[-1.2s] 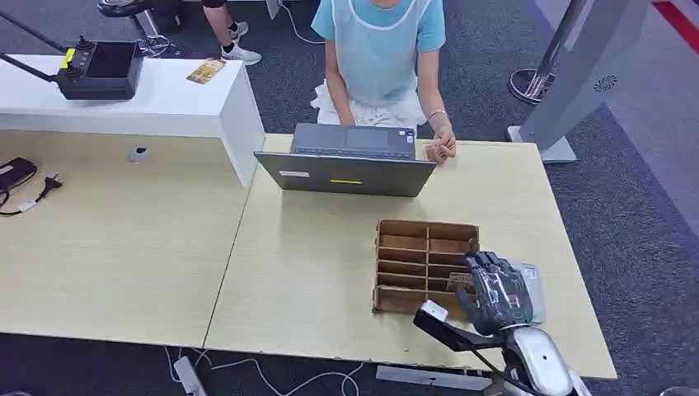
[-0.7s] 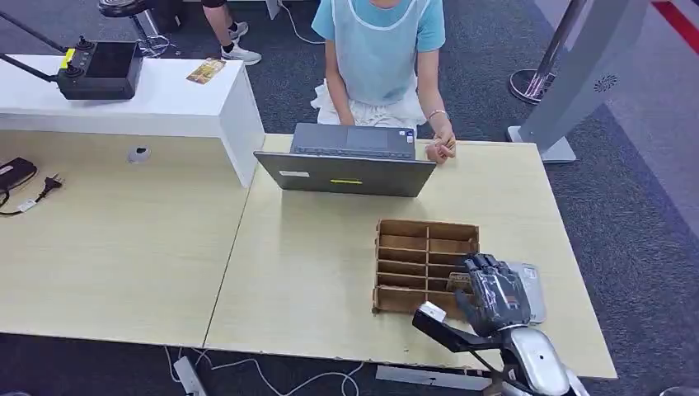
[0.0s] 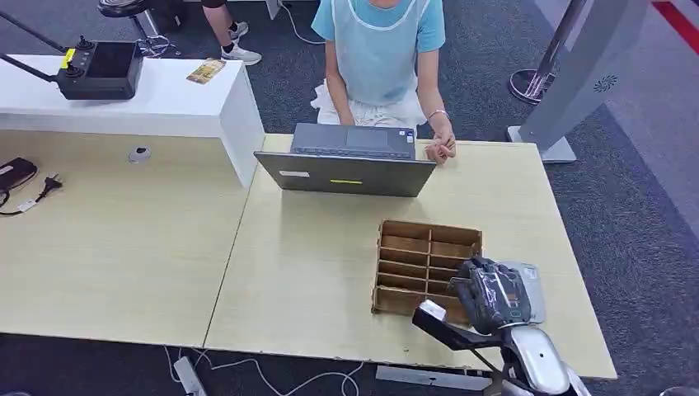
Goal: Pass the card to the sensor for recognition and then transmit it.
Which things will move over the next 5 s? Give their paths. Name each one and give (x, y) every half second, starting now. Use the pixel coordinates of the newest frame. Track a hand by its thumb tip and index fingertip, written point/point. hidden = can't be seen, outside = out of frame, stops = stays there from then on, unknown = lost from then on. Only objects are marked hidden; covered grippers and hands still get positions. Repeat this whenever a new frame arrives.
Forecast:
small tan card: (464, 286) (463, 282) (466, 281) (462, 276) (458, 252) (455, 200) (453, 149) (451, 118) hidden hidden (466, 119)
robot hand: (453, 282)/(462, 271) (459, 287)/(461, 273) (463, 284)/(466, 273) (462, 281)/(464, 270) (460, 258)/(462, 247) (457, 206)/(459, 194) (454, 154)/(456, 141) (450, 112)/(452, 98) (446, 85)/(446, 69) (446, 65)/(446, 47) (455, 71)/(474, 25)
human hand on the right: (442, 147)/(449, 153) (442, 145)/(449, 152) (442, 145)/(449, 152) (442, 145)/(449, 152) (441, 142)/(448, 148) (440, 133)/(447, 139) (439, 124)/(445, 130) (438, 111)/(444, 118) (435, 94)/(442, 101) (435, 82)/(445, 89) (455, 105)/(467, 112)

